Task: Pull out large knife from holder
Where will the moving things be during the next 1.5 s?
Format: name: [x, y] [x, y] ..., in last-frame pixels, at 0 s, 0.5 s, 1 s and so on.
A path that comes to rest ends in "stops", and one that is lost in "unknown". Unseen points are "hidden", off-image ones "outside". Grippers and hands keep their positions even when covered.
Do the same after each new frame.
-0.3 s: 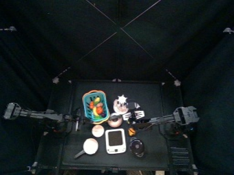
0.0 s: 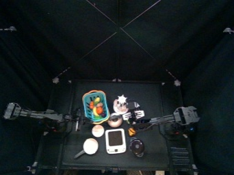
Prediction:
large toy knife: [134, 107] [134, 107] [135, 108] [137, 111]
robot's right gripper: [132, 110] [131, 111] [133, 112] [135, 115]

